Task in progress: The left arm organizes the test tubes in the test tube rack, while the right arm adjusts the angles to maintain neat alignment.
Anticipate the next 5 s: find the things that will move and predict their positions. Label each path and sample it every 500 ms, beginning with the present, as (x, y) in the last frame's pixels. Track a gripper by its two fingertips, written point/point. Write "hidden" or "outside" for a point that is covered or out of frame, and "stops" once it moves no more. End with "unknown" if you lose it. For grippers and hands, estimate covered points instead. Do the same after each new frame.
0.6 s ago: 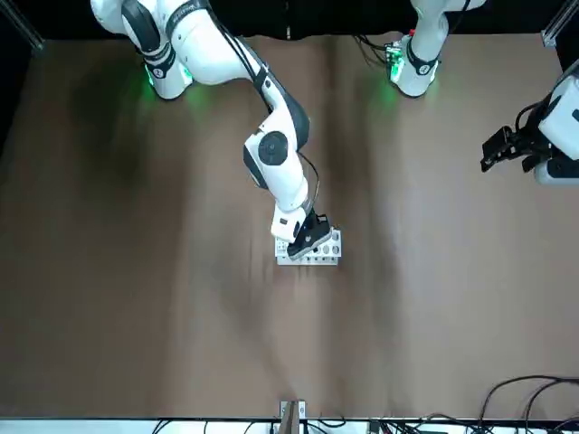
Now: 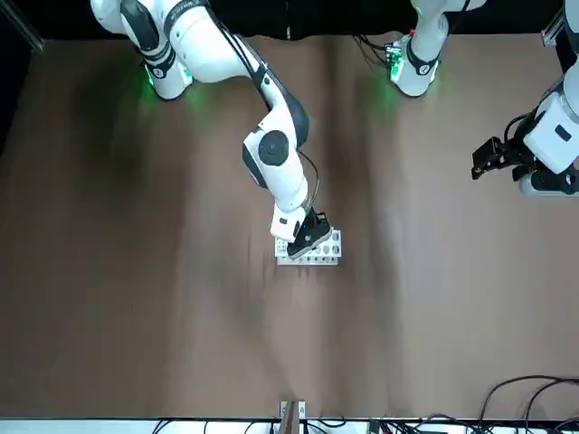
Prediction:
left gripper: (313, 250)/(317, 247) (312, 250)/(316, 246) (311, 249)/(315, 246) (311, 249)/(314, 245) (317, 252)/(320, 248) (319, 253)/(322, 249) (315, 255)/(318, 251) (311, 254)/(315, 251) (308, 256)/(311, 252) (278, 241)/(282, 237) (212, 217)/(216, 213)

